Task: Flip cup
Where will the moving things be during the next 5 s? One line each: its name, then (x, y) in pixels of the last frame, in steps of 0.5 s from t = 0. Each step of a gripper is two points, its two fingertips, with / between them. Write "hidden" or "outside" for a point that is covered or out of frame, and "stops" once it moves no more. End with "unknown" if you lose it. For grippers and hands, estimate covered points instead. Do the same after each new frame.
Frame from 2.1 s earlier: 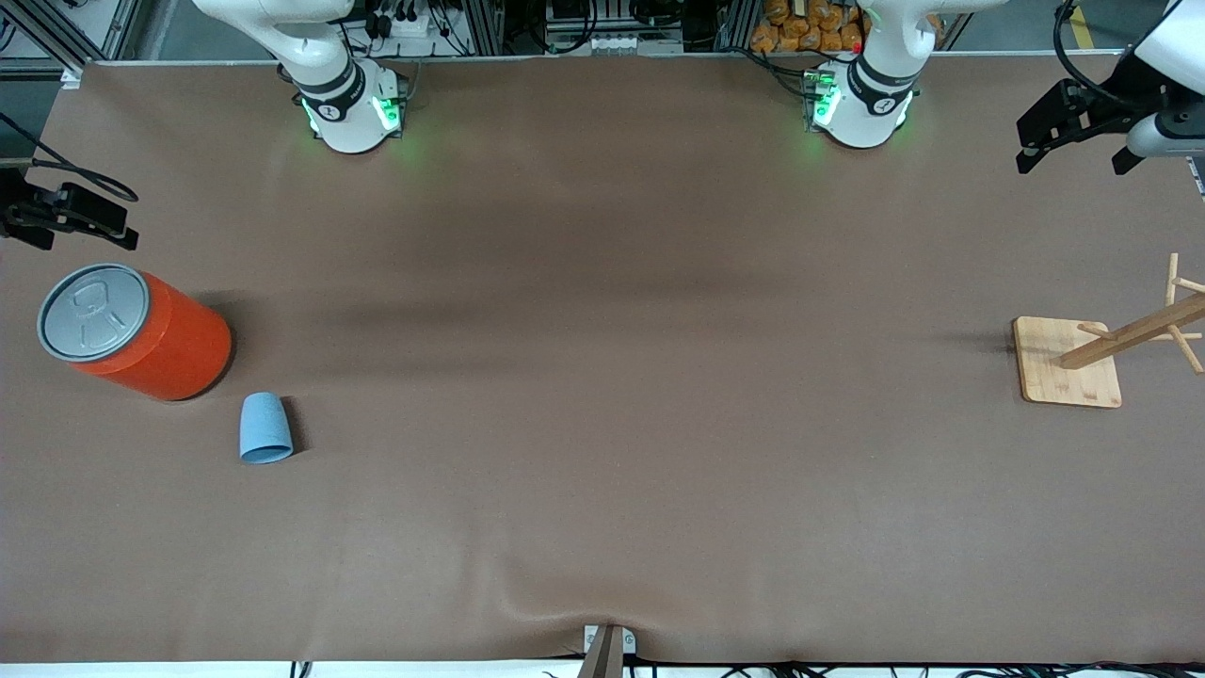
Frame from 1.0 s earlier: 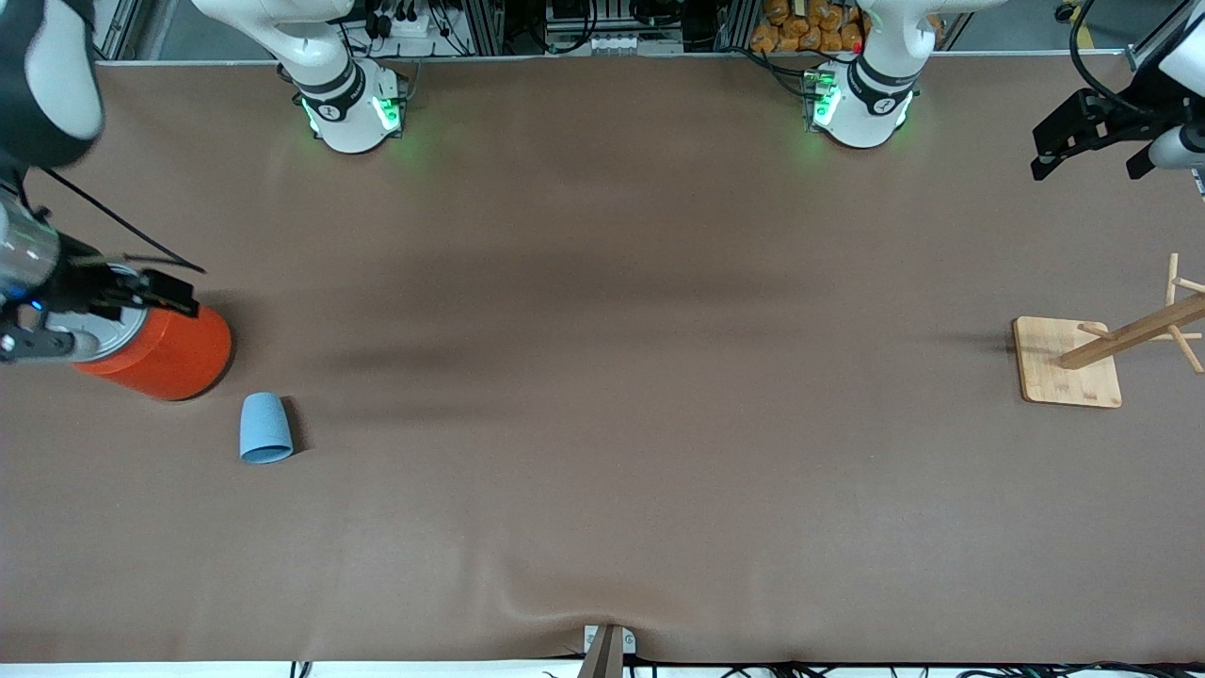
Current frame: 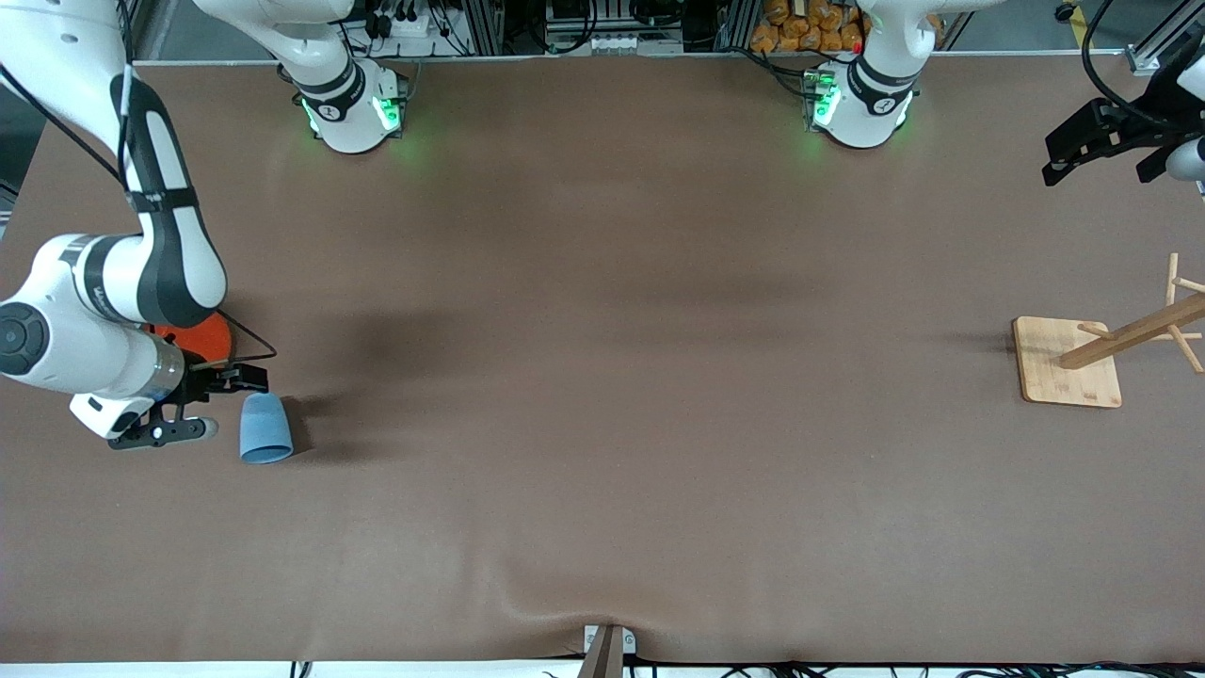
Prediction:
light blue cup: (265, 429) (265, 429) (265, 429) (265, 430) (263, 432) (264, 439) (270, 452) (334, 454) (394, 431) (435, 398) (480, 377)
robot's left gripper: (1049, 180)/(1136, 176) (1048, 178)/(1134, 175) (1049, 172)/(1135, 168) (1050, 172)/(1137, 168) (1051, 172)/(1138, 168) (1050, 172)/(1137, 168) (1051, 172)/(1138, 168) (1051, 172)/(1138, 168) (1044, 178)/(1129, 175) (1029, 185)/(1112, 185) (1016, 191)/(1096, 193)
robot's right gripper: (209, 396)/(263, 388) (221, 428)/(273, 412) (227, 439)/(276, 420) (232, 438)/(280, 419) (239, 439)/(280, 423) (239, 441)/(279, 425) (245, 455)/(284, 433) (318, 461)/(353, 430) (379, 434)/(408, 399) (423, 403)/(442, 362) (466, 390)/(480, 347)

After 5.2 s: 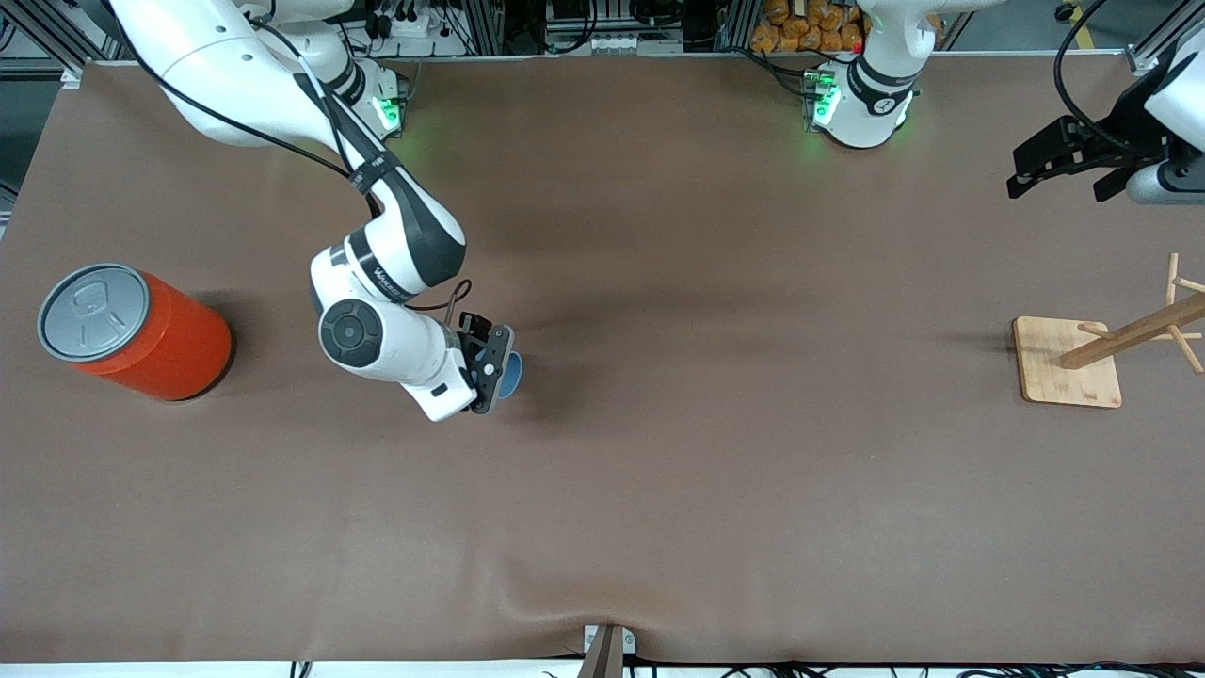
light blue cup: (495, 373) (525, 367) (550, 367) stops
robot's left gripper: (1013, 192)/(1093, 194) (971, 200)/(1048, 207) (924, 216)/(999, 227) (847, 260)/(913, 278) (763, 305)/(810, 317) (673, 333)/(706, 331) (639, 348)/(659, 345) (623, 350)/(641, 349) (595, 362)/(614, 364) (574, 369)/(595, 372) (558, 371)/(571, 373)
robot's right gripper: (478, 389)/(490, 345) (512, 387)/(517, 343) (547, 385)/(548, 344) (542, 394)/(543, 345) (508, 408)/(512, 356) (483, 411)/(491, 357) (462, 419)/(474, 365) (438, 433)/(454, 377) (432, 435)/(449, 378) stops

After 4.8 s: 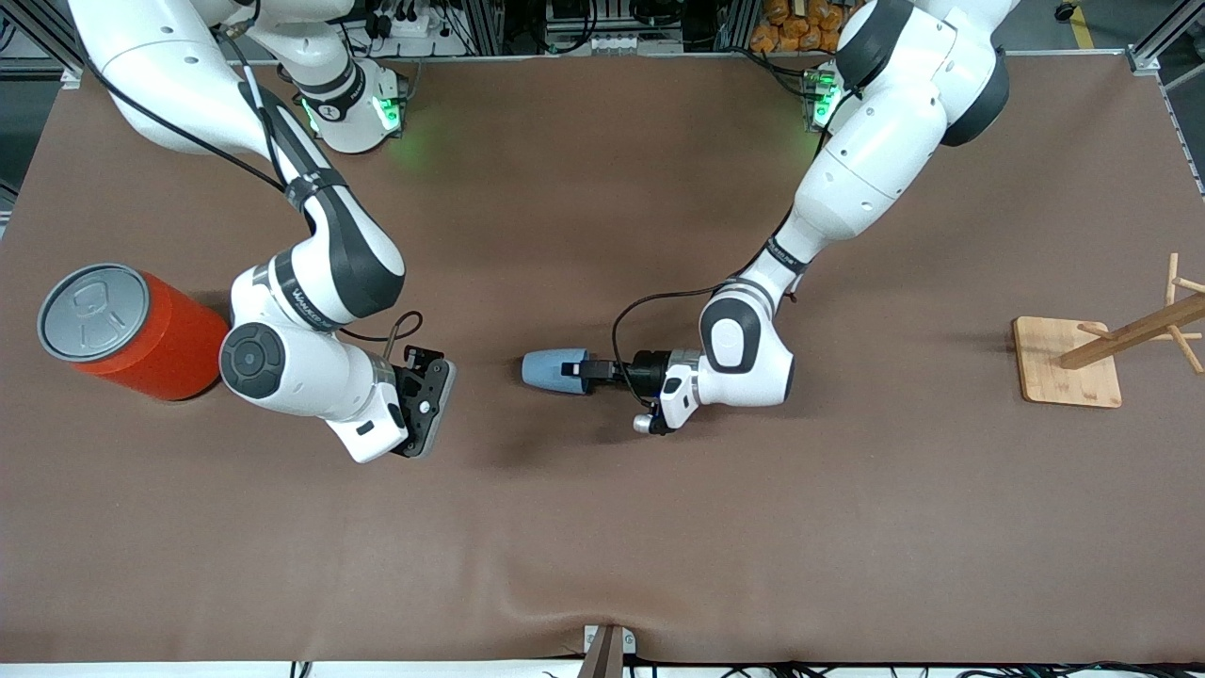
light blue cup: (555, 371) (554, 377) (571, 403) (725, 446) (865, 447) (883, 418) (884, 400) stops
robot's left gripper: (561, 370)/(581, 372) (552, 383)/(554, 383) (567, 414)/(569, 413) (719, 457)/(722, 456) (853, 454)/(856, 453) (875, 419)/(879, 418) (882, 396)/(908, 392) (912, 375)/(979, 363) (947, 317)/(1024, 304) (934, 294)/(1007, 282) (943, 270)/(1019, 258)
robot's right gripper: (427, 435)/(445, 379) (424, 435)/(443, 380) (423, 434)/(442, 379) (421, 433)/(440, 379) (421, 433)/(440, 378) (420, 433)/(439, 379) (420, 433)/(439, 378) (416, 434)/(435, 380) (418, 433)/(437, 379) (348, 397)/(386, 345) (166, 350)/(228, 303)

